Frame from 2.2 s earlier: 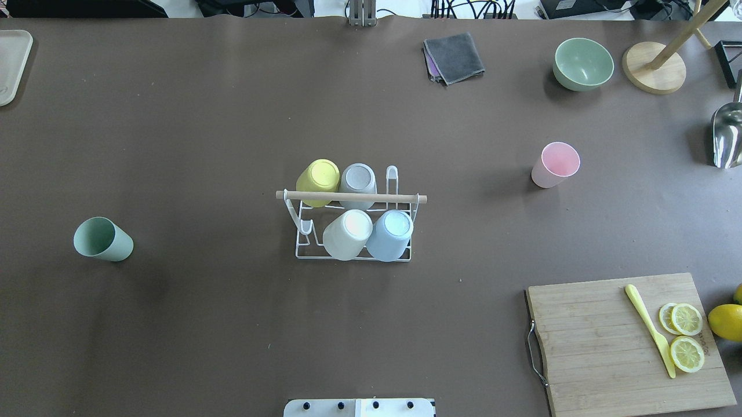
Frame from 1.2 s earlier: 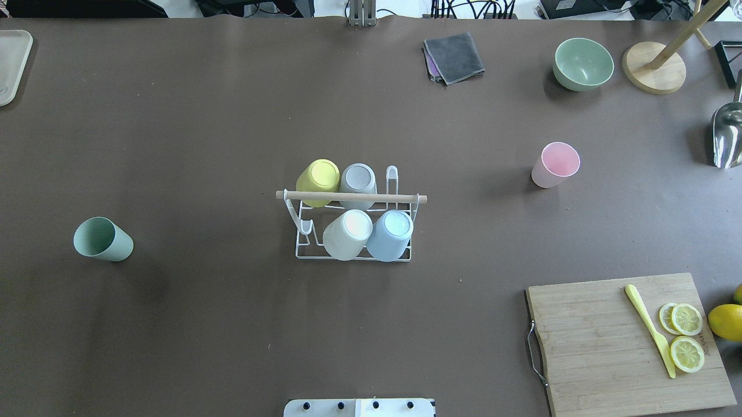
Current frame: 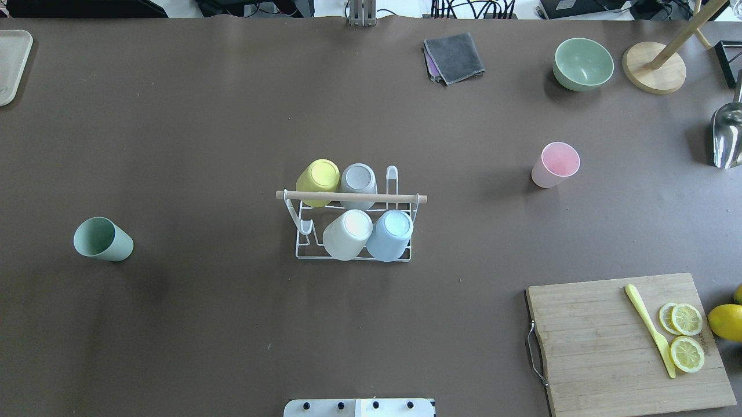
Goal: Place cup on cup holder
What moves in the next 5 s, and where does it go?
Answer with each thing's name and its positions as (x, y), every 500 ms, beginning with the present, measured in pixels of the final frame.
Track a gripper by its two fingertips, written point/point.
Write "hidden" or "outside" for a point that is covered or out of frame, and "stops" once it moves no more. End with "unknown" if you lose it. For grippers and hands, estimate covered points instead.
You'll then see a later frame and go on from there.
robot's right gripper: outside outside outside outside outside outside outside outside (722, 125)/outside (675, 109)/(720, 96) (657, 121)/(697, 102)

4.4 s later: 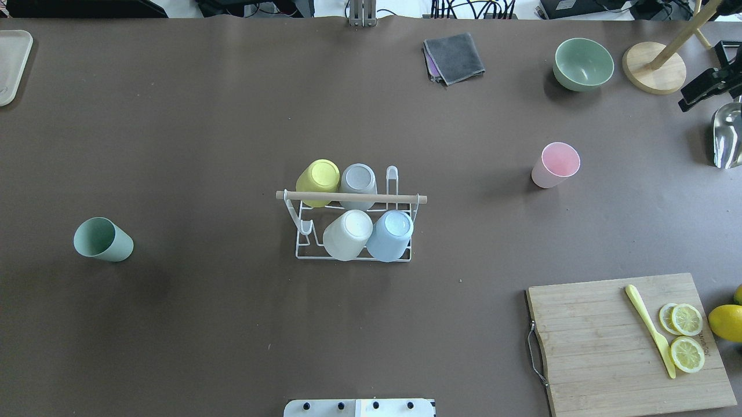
robot's left gripper: outside outside outside/(17, 110) (34, 114)/(76, 126) (74, 142)/(117, 152) (83, 169)/(127, 179) (79, 204)/(123, 214) (87, 218)/(130, 227) (89, 222)/(132, 229) (89, 225)/(132, 232) (90, 230)/(133, 236)
robot's right gripper: (684, 108)/(729, 96) (658, 119)/(699, 101) (651, 122)/(689, 98) (633, 122)/(667, 95) (610, 121)/(643, 90) (586, 120)/(614, 86) (559, 122)/(582, 87) (542, 131)/(558, 95) (536, 149)/(548, 113) (527, 166)/(535, 130) (527, 178)/(531, 141)

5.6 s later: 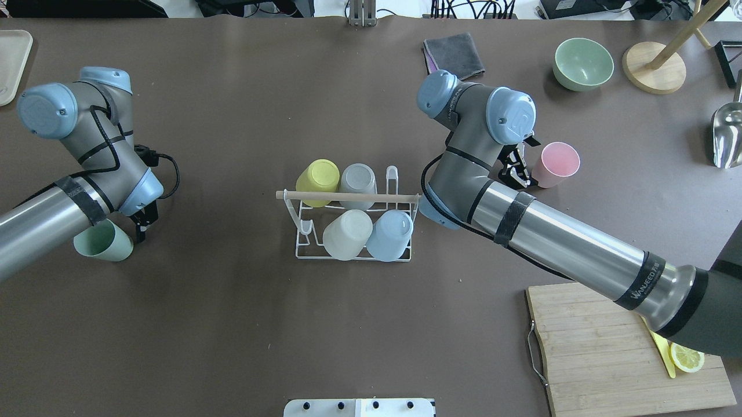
mint green cup: (103, 239) (103, 239) (103, 239) (103, 239) (103, 240) (103, 241) (102, 243) (101, 244) (99, 244) (86, 234) hidden
pink cup: (555, 164) (555, 164) (555, 164) (555, 164) (557, 164) (560, 164) (562, 164) (564, 163) (568, 164) (570, 162) (575, 156)
robot's left gripper: (94, 235)/(137, 241) (93, 237)/(136, 243) (89, 241)/(132, 247) (90, 242)/(132, 248) (91, 244)/(134, 250) (92, 246)/(135, 252) (91, 248)/(134, 253) (93, 254)/(126, 258) (90, 255)/(123, 259) (81, 248)/(116, 252) (45, 212)/(81, 222)
robot's right gripper: (533, 183)/(536, 146) (539, 186)/(541, 150) (545, 189)/(546, 153) (549, 188)/(549, 153) (551, 188)/(552, 153) (553, 189)/(553, 154) (554, 189)/(554, 153) (557, 189)/(557, 153) (560, 189)/(560, 154) (562, 190)/(563, 156) (564, 185)/(565, 159)

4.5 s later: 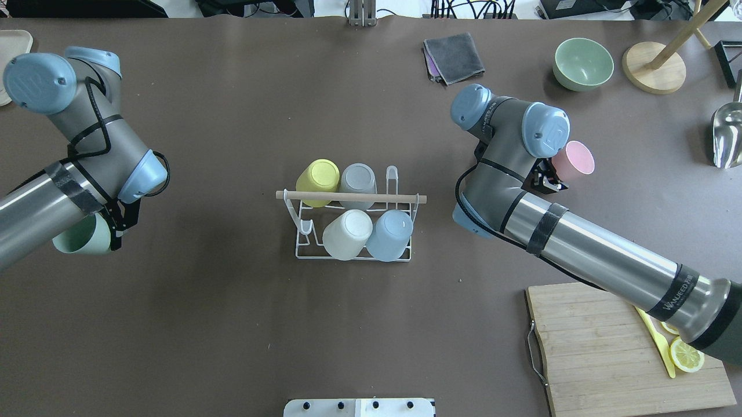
mint green cup: (85, 233) hidden hidden (60, 138) (115, 111) (166, 99) (199, 98) (226, 100) (256, 111) (283, 139) (294, 164)
pink cup: (570, 162) (575, 155) (580, 149) (589, 128) (602, 113) (637, 94) (647, 92) (649, 97) (649, 101) (635, 105) (615, 103)
robot's left gripper: (79, 246)/(113, 250) (42, 208)/(78, 219) (44, 163)/(79, 180) (63, 131)/(96, 152) (125, 97)/(154, 119) (180, 80)/(208, 100) (220, 90)/(245, 109) (254, 89)/(275, 112) (262, 77)/(285, 103) (295, 114)/(320, 140) (305, 135)/(332, 163)
robot's right gripper: (563, 189)/(563, 158) (564, 185)/(565, 159) (570, 177)/(571, 150) (578, 155)/(581, 127) (587, 138)/(593, 110) (614, 118)/(625, 92) (630, 119)/(645, 94) (631, 108)/(646, 87) (619, 119)/(631, 100) (604, 123)/(614, 104) (585, 120)/(590, 98)

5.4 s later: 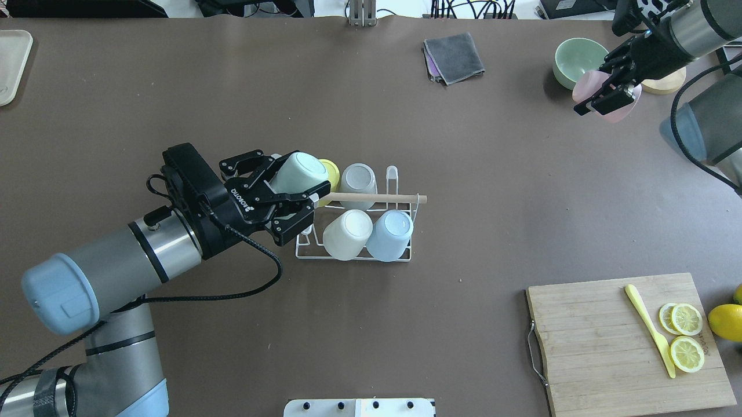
mint green cup: (296, 184) (301, 200) (304, 209) (306, 210) (308, 209) (310, 209) (310, 210) (308, 220) (306, 237) stops
pink cup: (606, 95) (585, 88) (559, 83) (501, 105) (461, 105) (430, 101) (405, 122) (392, 145) (385, 154) (385, 161) (388, 168)
robot's left gripper: (303, 157)/(329, 184) (309, 183)/(334, 210) (311, 185)/(336, 212) (310, 180)/(335, 208) (309, 178)/(334, 206) (312, 180)/(337, 206) (312, 181)/(337, 208) (309, 182)/(336, 211) (303, 179)/(337, 218) (321, 166)/(357, 205) (327, 140)/(367, 182)
robot's right gripper: (576, 111)/(583, 87) (562, 95)/(571, 71) (538, 87)/(548, 63) (470, 107)/(483, 86) (430, 105)/(443, 85) (401, 96)/(414, 71) (373, 127)/(384, 93) (365, 155)/(374, 120) (356, 162)/(364, 127) (357, 172)/(365, 137) (363, 178)/(370, 143)

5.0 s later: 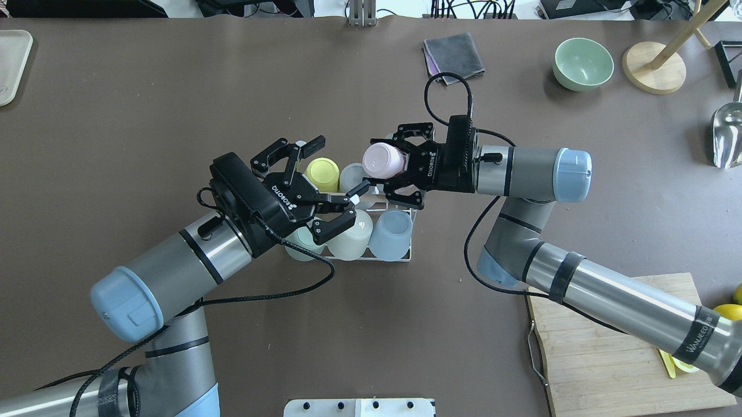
pink cup: (387, 168) (393, 172) (393, 177) (395, 186) stops
robot's left gripper: (327, 143)/(366, 184) (320, 104)/(365, 145) (235, 51)/(275, 82) (130, 55)/(169, 74) (73, 87)/(118, 100) outside/(48, 120) outside outside outside outside outside
robot's right gripper: (362, 177)/(369, 143) (368, 181)/(375, 147) (368, 186)/(377, 146) (370, 183)/(380, 138) (393, 143)/(405, 104) (450, 114)/(466, 87) (510, 91)/(539, 76) (577, 59)/(617, 52) (617, 67)/(661, 67) (660, 72)/(711, 79) (733, 115)/outside

